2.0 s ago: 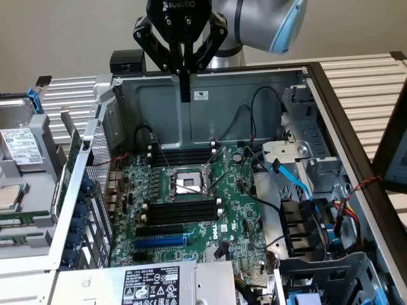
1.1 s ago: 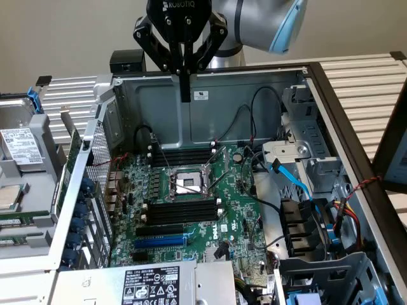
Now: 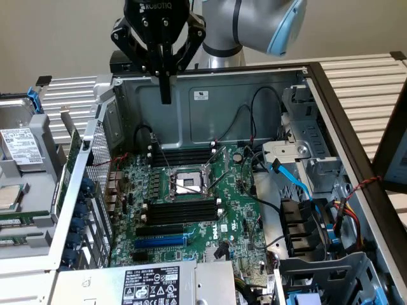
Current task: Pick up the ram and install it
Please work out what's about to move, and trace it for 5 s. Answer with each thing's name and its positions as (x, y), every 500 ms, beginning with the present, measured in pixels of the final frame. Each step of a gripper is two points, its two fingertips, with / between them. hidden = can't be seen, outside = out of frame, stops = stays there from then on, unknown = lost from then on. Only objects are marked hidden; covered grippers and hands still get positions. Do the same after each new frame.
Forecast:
black two-finger gripper: (164, 104)/(169, 104) (149, 105)/(154, 105) (135, 106)/(139, 106) (119, 107)/(124, 107) (104, 108)/(108, 108) (89, 110)/(93, 110) (73, 112)/(78, 112) (58, 114)/(62, 114) (43, 117)/(47, 117) (28, 120)/(33, 120) (17, 122)/(21, 122)

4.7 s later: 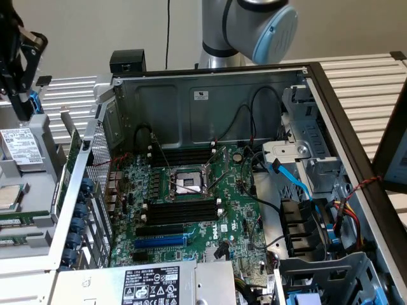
black two-finger gripper: (22, 121)/(27, 121) (13, 123)/(16, 123) (4, 125)/(6, 125) outside outside outside outside outside outside outside outside

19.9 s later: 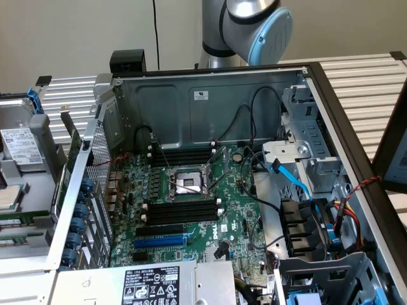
black two-finger gripper: (0, 205)/(3, 187) (1, 212)/(6, 194) (2, 220)/(9, 201) (4, 227)/(11, 208) (5, 235)/(14, 215) (6, 239)/(16, 219) (8, 242)/(17, 222) (10, 245)/(19, 225) (11, 248)/(20, 227) (11, 243)/(18, 227) (11, 239)/(16, 227)

